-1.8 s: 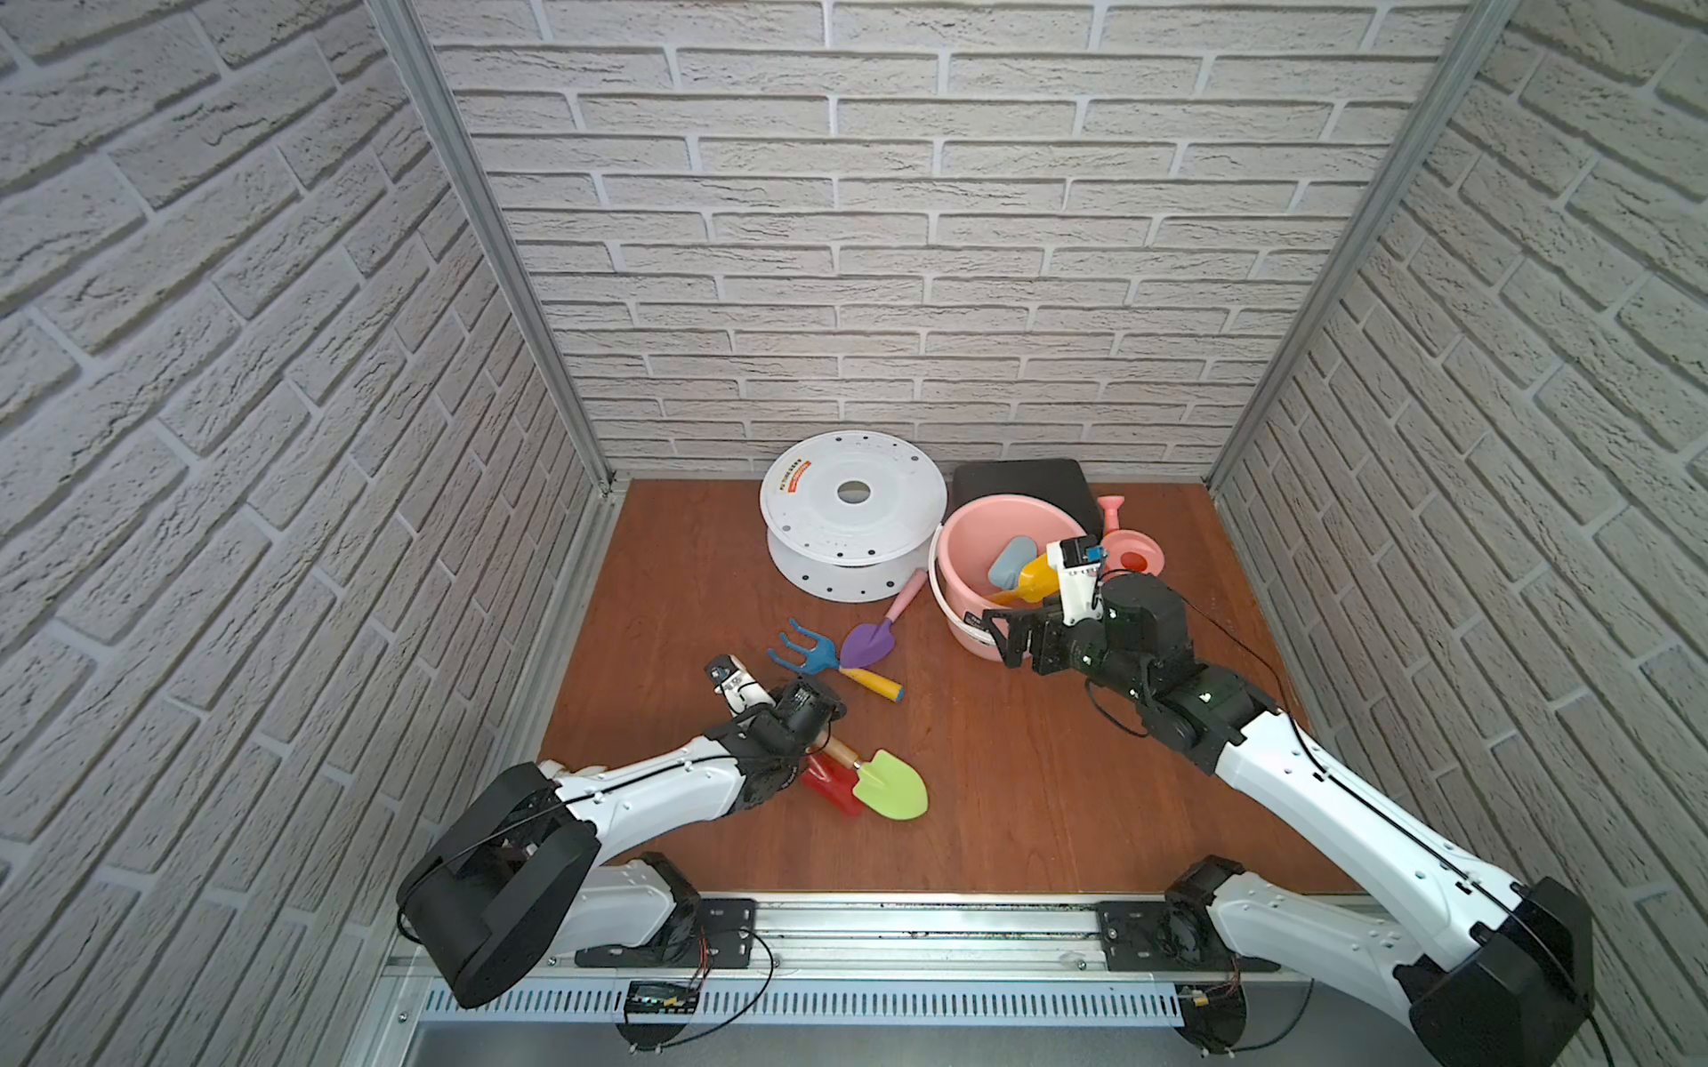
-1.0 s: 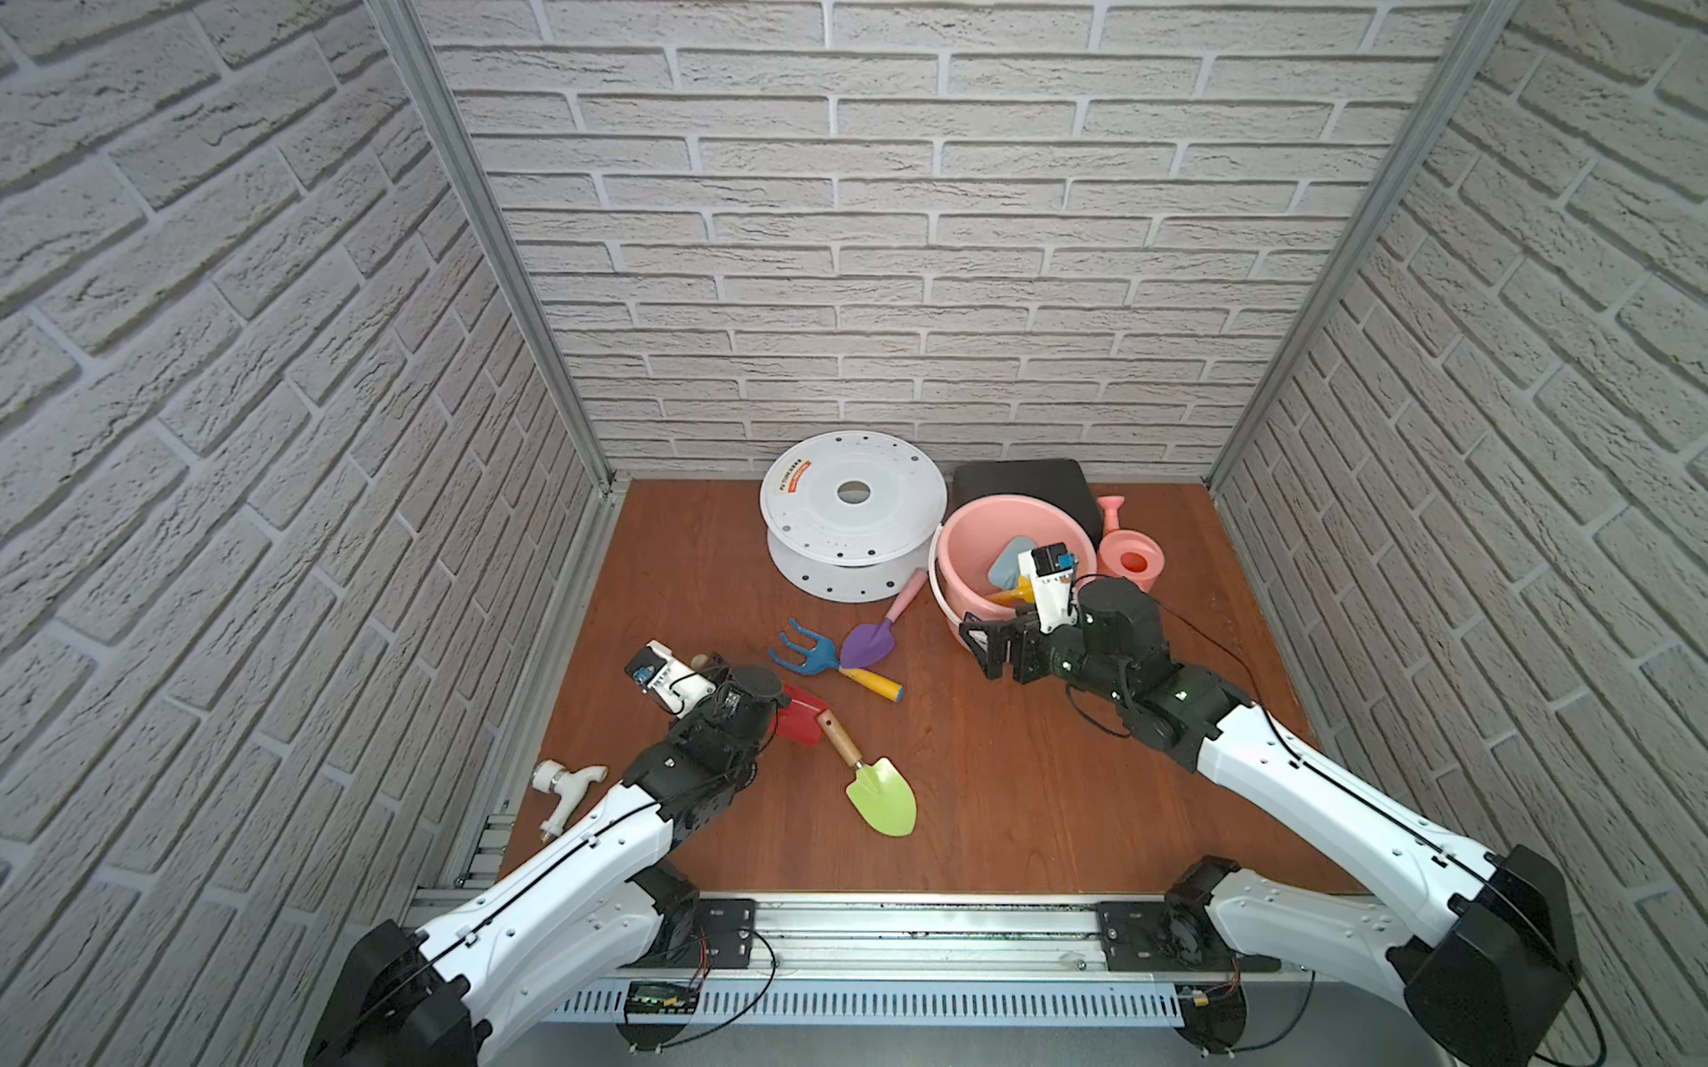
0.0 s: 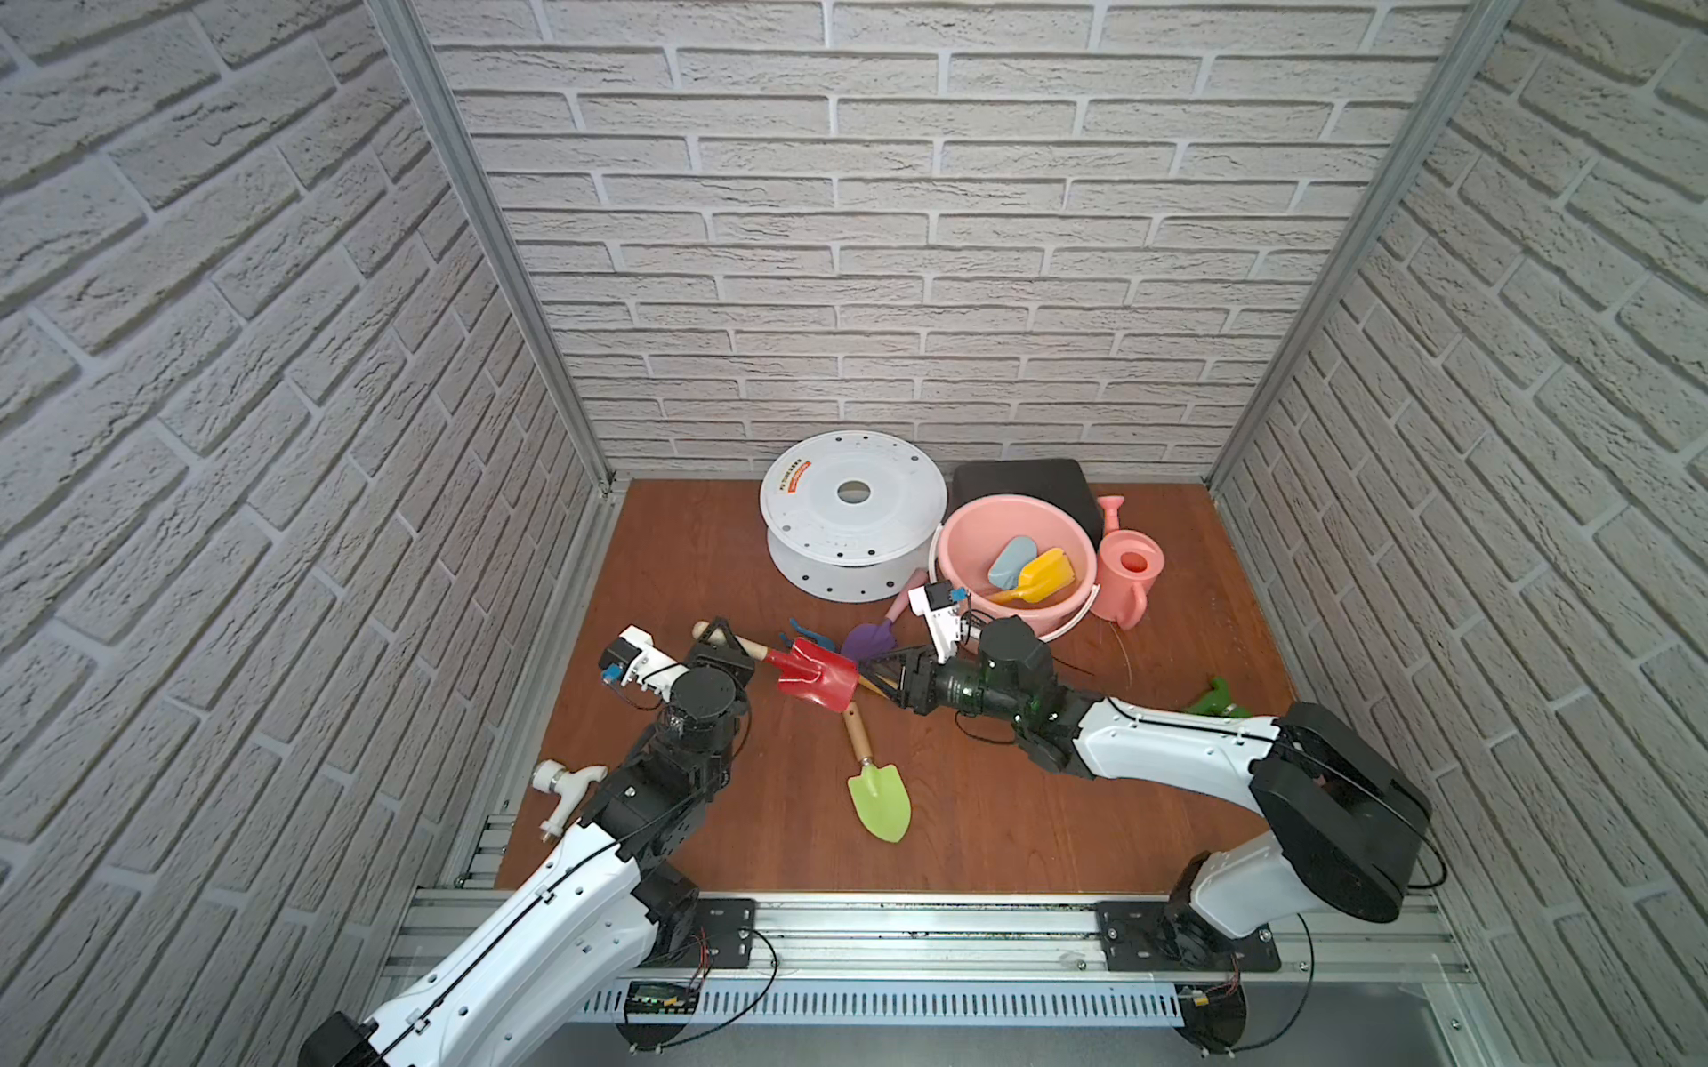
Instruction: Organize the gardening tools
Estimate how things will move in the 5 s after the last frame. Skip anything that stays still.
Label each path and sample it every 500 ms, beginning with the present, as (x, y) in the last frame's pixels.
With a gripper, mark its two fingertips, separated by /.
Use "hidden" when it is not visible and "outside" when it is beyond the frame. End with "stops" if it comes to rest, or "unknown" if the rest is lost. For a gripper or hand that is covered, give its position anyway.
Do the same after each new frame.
red shovel with wooden handle: (785, 662) (790, 659) (817, 638) (889, 566) (1017, 547) hidden hidden (1020, 592) stops
green trowel with wooden handle: (873, 782) (873, 782) (873, 782) (873, 782) (873, 782) (873, 782) (873, 782) (873, 782) (873, 782) (860, 788) (853, 754)
robot's left gripper: (717, 633)/(721, 622) (721, 633)/(723, 622) (717, 652)/(732, 608) (710, 670)/(756, 627) (734, 667)/(790, 636) (747, 672)/(803, 643) (758, 676)/(815, 650) (777, 689)/(824, 674) (817, 725)/(859, 714) (839, 736)/(858, 729) (822, 713)/(835, 704)
robot's right gripper: (859, 665)/(870, 661) (841, 667)/(849, 664) (853, 668)/(854, 668) (939, 576)/(941, 575) (1081, 537)/(1083, 536) (1042, 553)/(1049, 547) (1016, 567)/(1053, 537) (1005, 635)/(1072, 610) (995, 635)/(1059, 613) (992, 637)/(1056, 614) (988, 644)/(1050, 625)

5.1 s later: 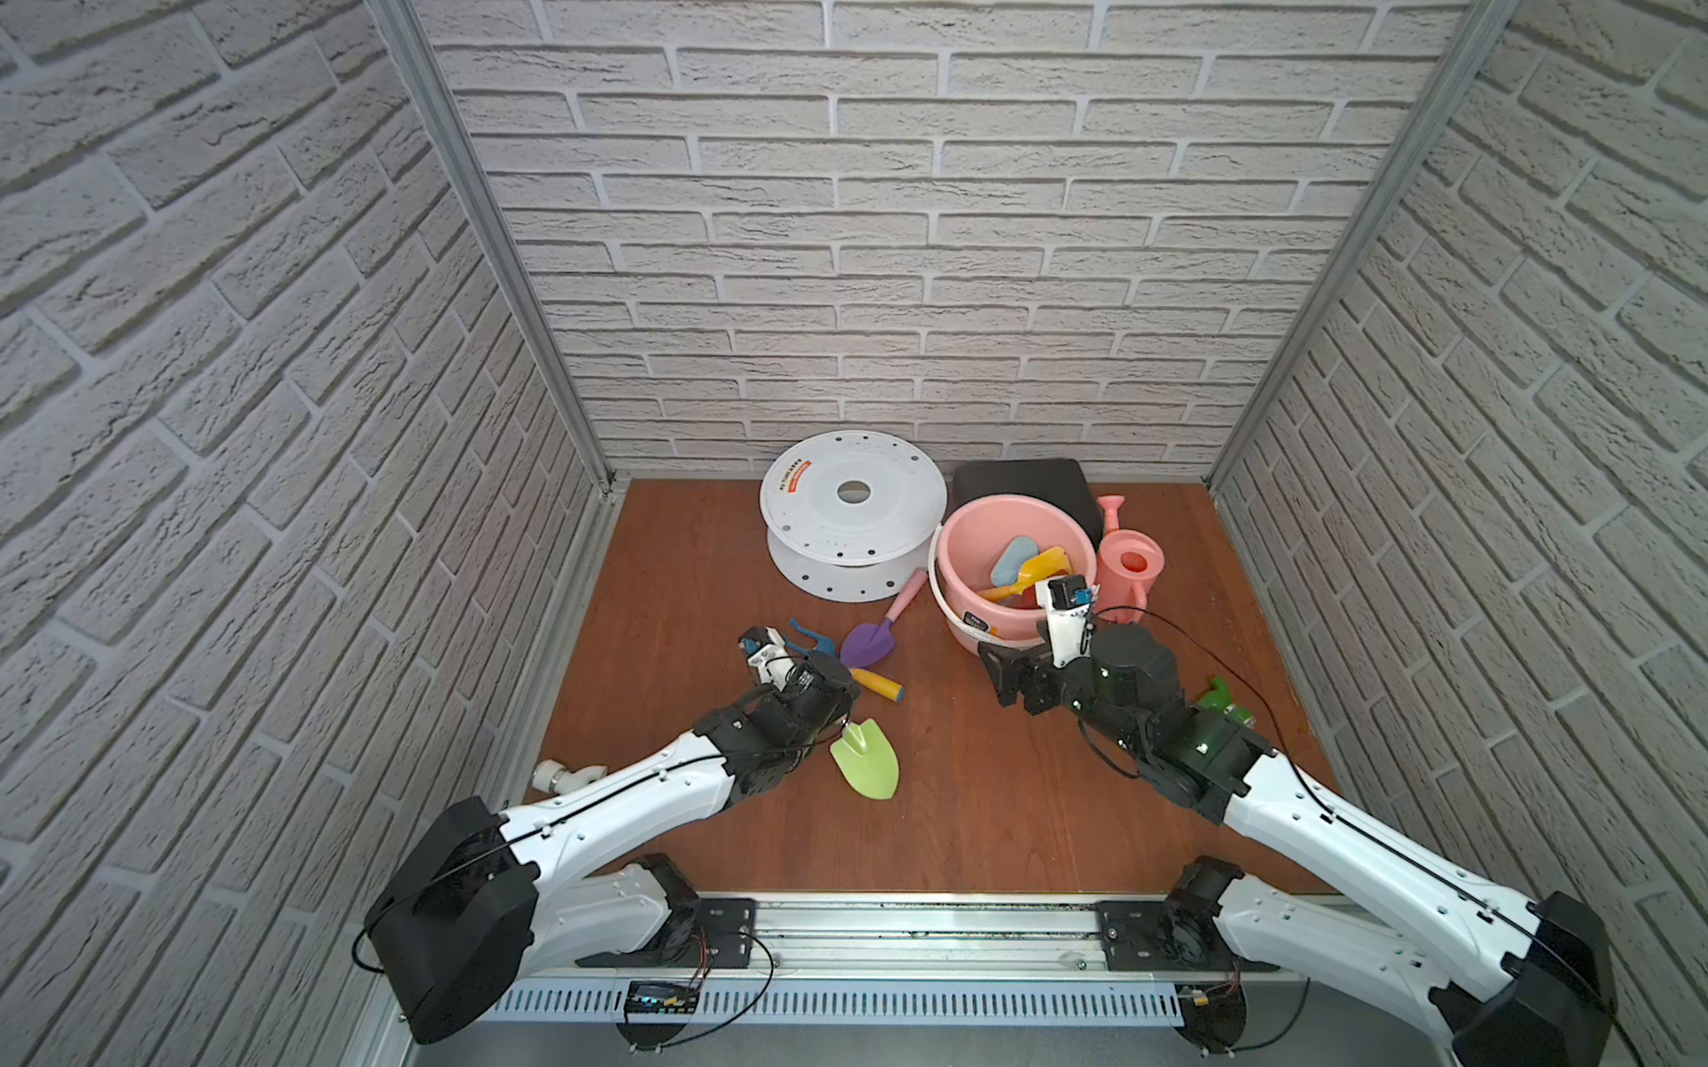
green trowel with wooden handle: (851, 742) (869, 685) (886, 635) (901, 611) (937, 577) (1030, 536) (1035, 571) hidden hidden (1020, 592) (1020, 592)
robot's left gripper: (819, 691)/(829, 681) (828, 631)/(832, 618) (826, 614)/(827, 602) (825, 620)/(827, 604) (793, 627)/(827, 582) (792, 655)/(844, 627) (794, 660)/(848, 633) (796, 660)/(850, 634) (796, 662)/(850, 636) (808, 667)/(862, 647) (833, 685)/(873, 663)
robot's right gripper: (981, 645)/(1035, 628) (918, 679)/(946, 667) (905, 668)/(921, 662) (904, 658)/(906, 658) (971, 583)/(974, 582) (1070, 531)/(1074, 530) (1047, 572)/(1049, 570) (1009, 579)/(1025, 560) (1022, 588)/(1066, 558) (992, 649)/(1054, 624) (997, 644)/(1058, 622)

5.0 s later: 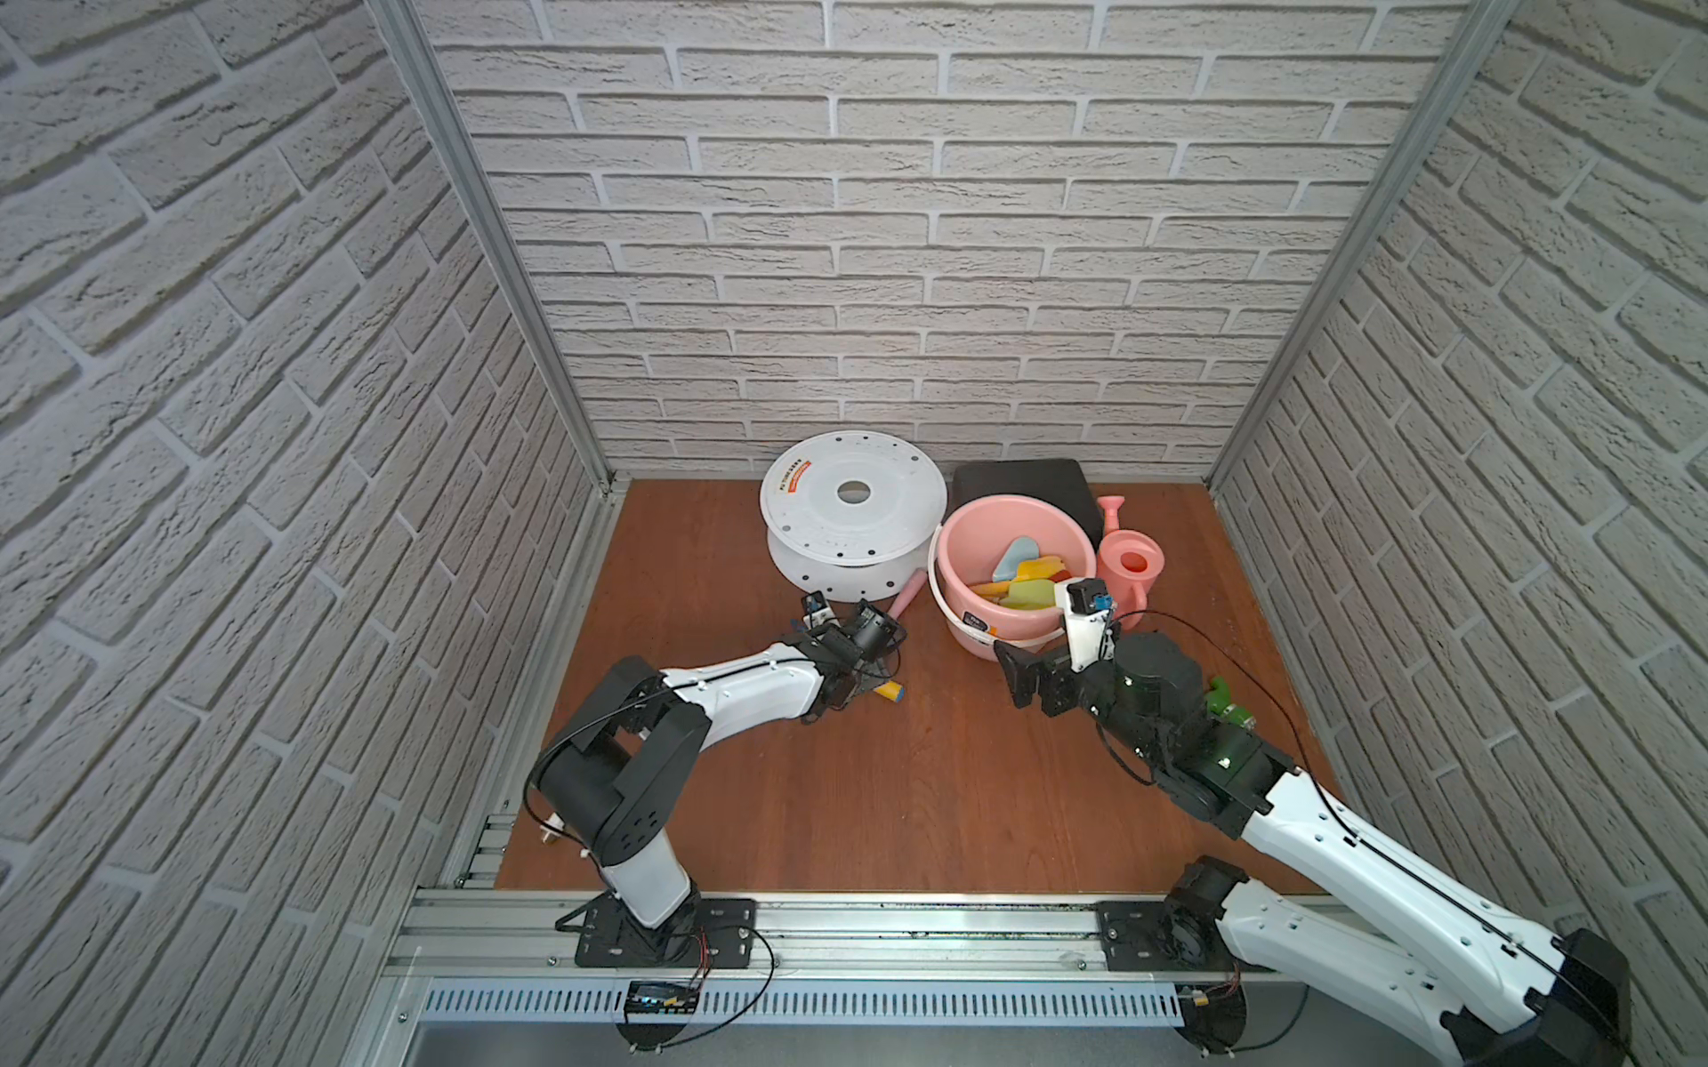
blue hand rake with yellow handle: (835, 664) (835, 664) (825, 672) (792, 632) (820, 597) (860, 604) (877, 607) (915, 590) (1034, 530) (1028, 540) (1004, 559)
robot's left gripper: (830, 686)/(870, 664) (854, 689)/(884, 670) (841, 692)/(852, 683) (806, 673)/(818, 666) (815, 644)/(830, 644) (849, 653)/(863, 658) (859, 654)/(873, 660) (840, 646)/(900, 669) stops
robot's right gripper: (997, 644)/(1058, 622) (1001, 642)/(1062, 622) (1001, 642)/(1062, 622) (999, 643)/(1059, 628) (951, 635)/(997, 619) (903, 595)/(927, 587) (886, 595)/(894, 593) (921, 583)/(923, 582) (1051, 515)/(1055, 514) (1038, 508)/(1042, 508) (1009, 530)/(1035, 531)

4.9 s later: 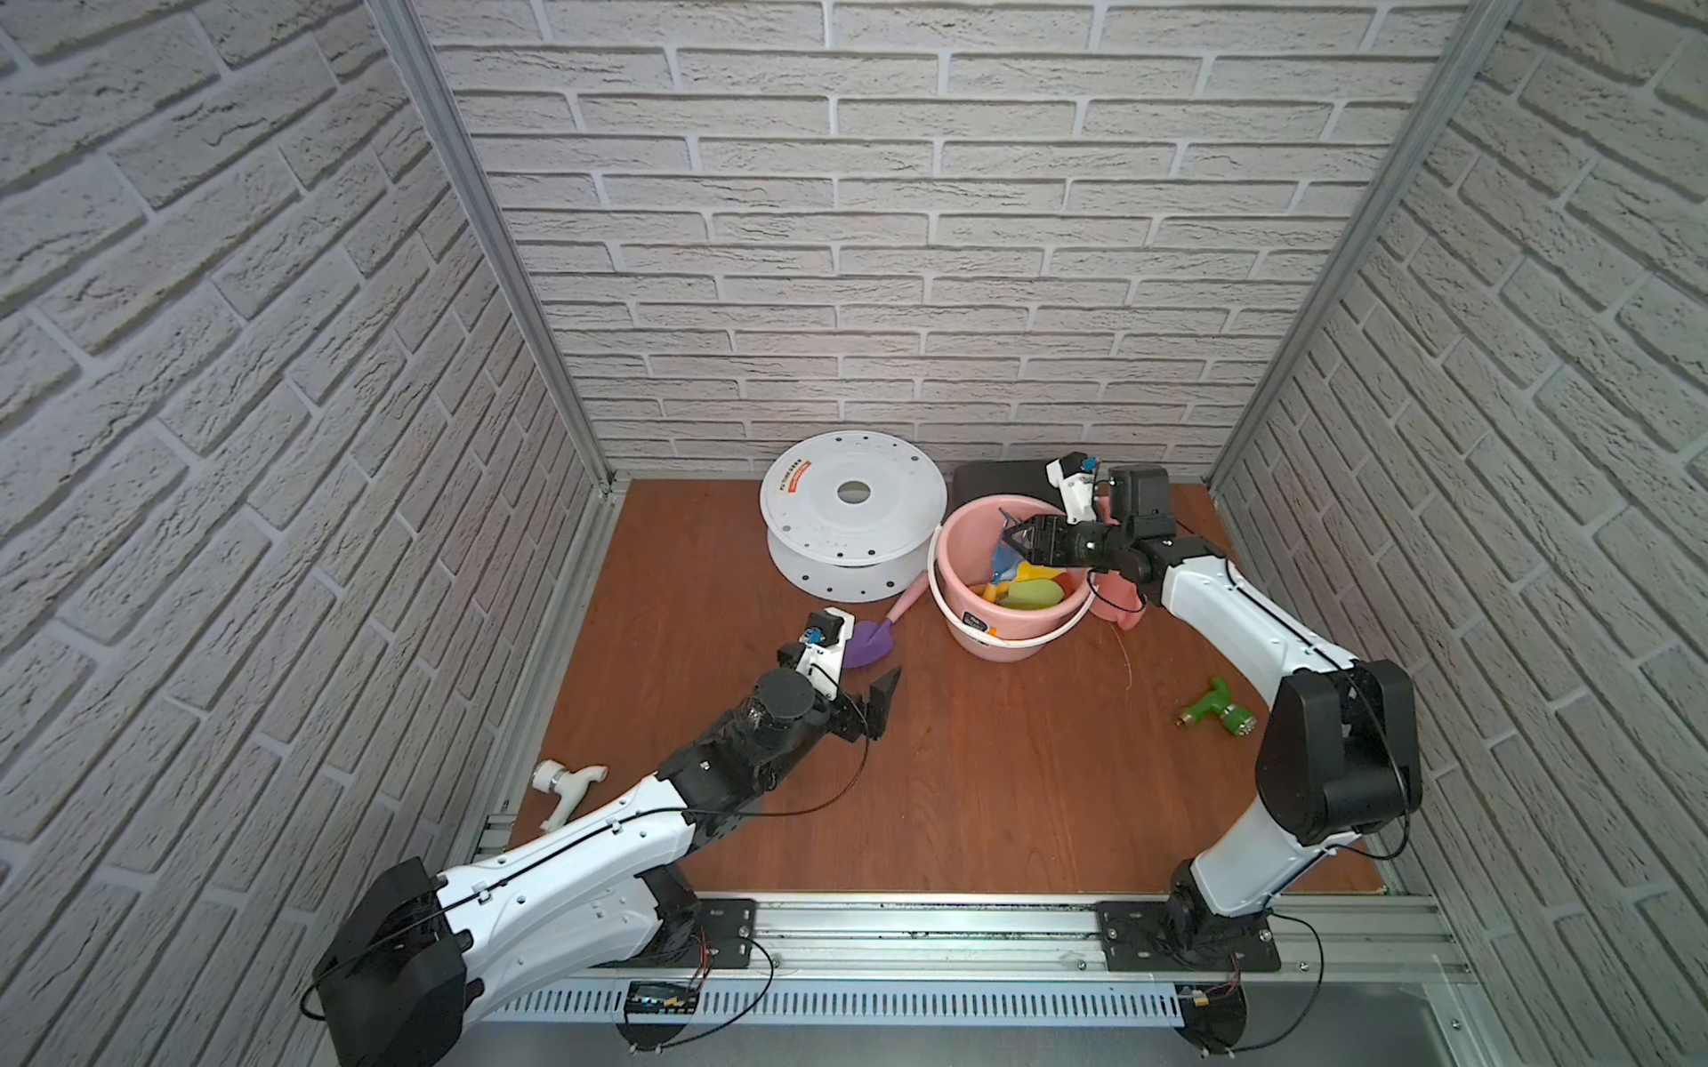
robot's left gripper: (837, 648)/(898, 669) (824, 649)/(887, 664) (815, 645)/(872, 647) (873, 611)/(893, 606) (903, 633)/(911, 630) (852, 653)/(858, 649) (817, 638)/(830, 629) (868, 635)/(901, 623) (870, 654)/(902, 641) (858, 658)/(869, 653) (857, 660)/(870, 659)
robot's right gripper: (1007, 533)/(1030, 535) (1049, 511)/(1103, 513) (1008, 617)/(1058, 609) (1022, 614)/(1069, 606) (1012, 618)/(1059, 611) (1015, 615)/(1062, 608) (1015, 615)/(1062, 608) (1015, 616)/(1061, 609) (1017, 617)/(1062, 610) (1015, 618)/(1060, 611) (999, 619)/(1037, 614)

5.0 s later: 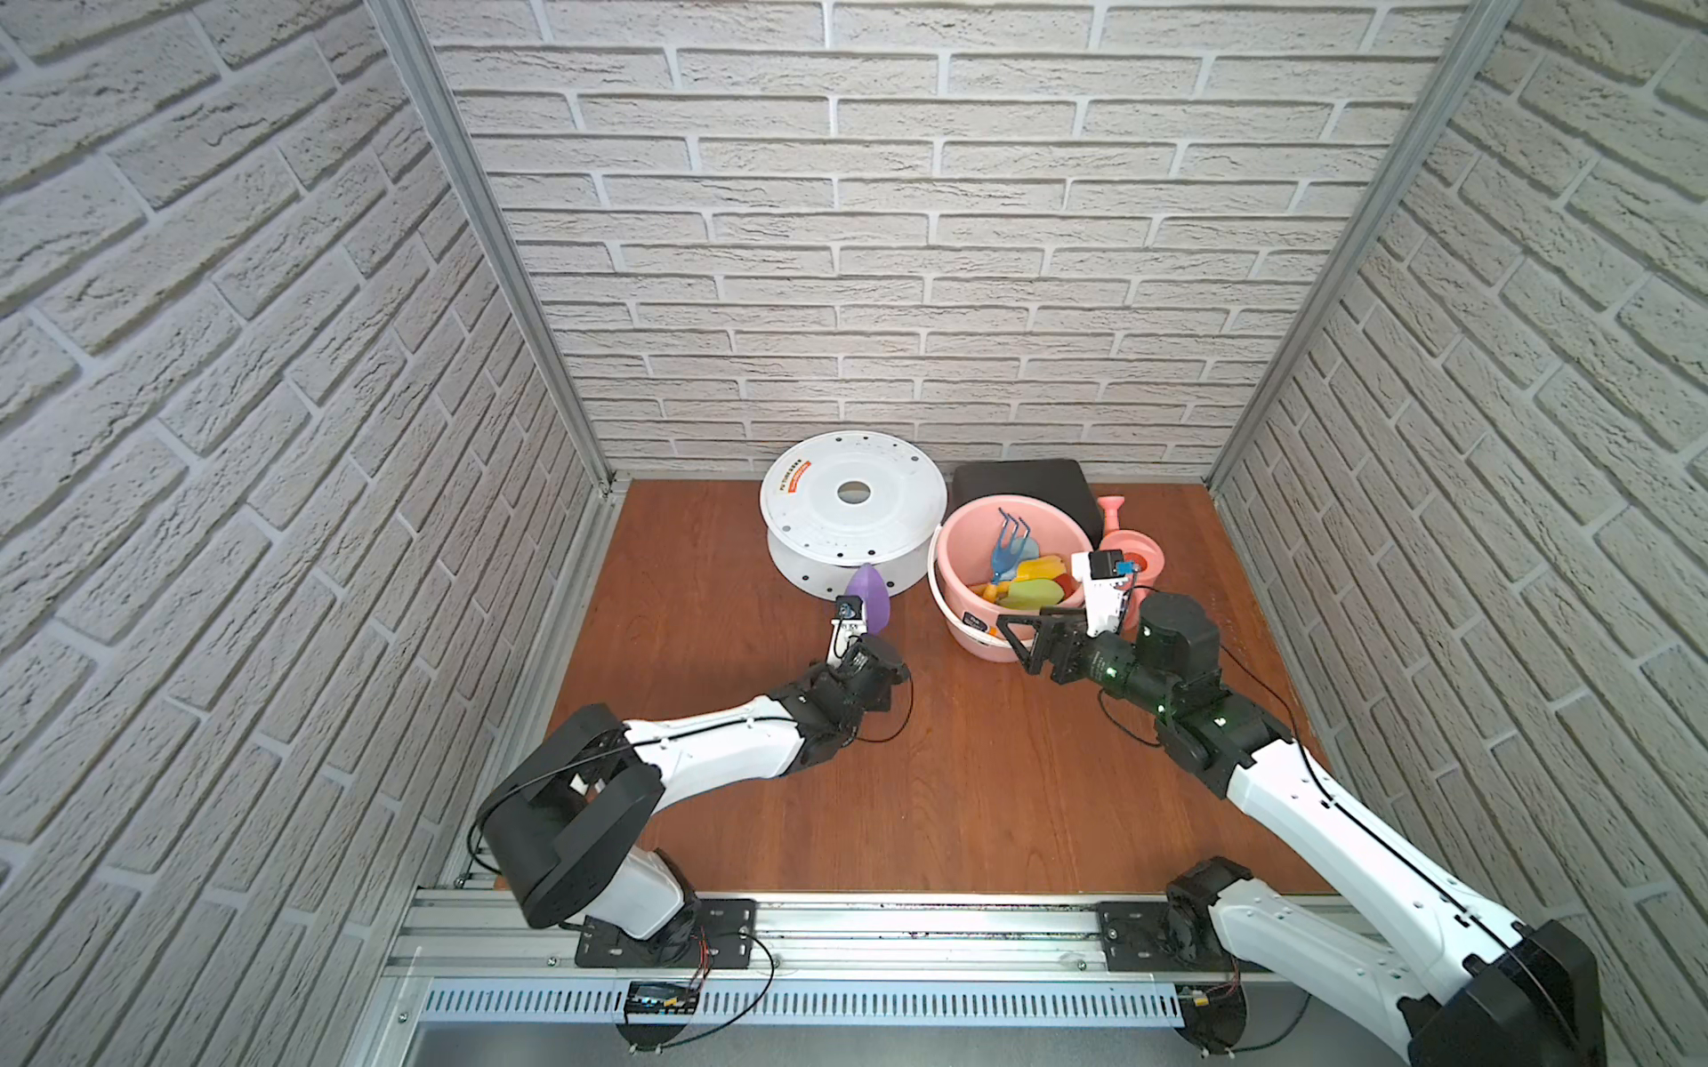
purple trowel with pink handle: (867, 616) (879, 609) (889, 619) (913, 608) (1051, 539) (1069, 532) (1029, 556) stops
robot's left gripper: (857, 660)/(870, 659) (864, 660)/(877, 662) (870, 668)/(882, 672) (852, 658)/(904, 674) (849, 655)/(909, 673) (849, 659)/(908, 675) (847, 661)/(906, 676) (841, 660)/(901, 673) (734, 654)/(799, 637) (666, 646)/(734, 626) (632, 647)/(695, 633)
robot's right gripper: (999, 619)/(1037, 614) (910, 618)/(936, 609) (896, 599)/(900, 597) (929, 578)/(931, 577) (1084, 513)/(1087, 512) (1108, 503)/(1110, 503) (1047, 523)/(1075, 519) (1054, 503)/(1116, 496) (1066, 581)/(1126, 577) (1094, 630)/(1162, 631) (1095, 621)/(1161, 623)

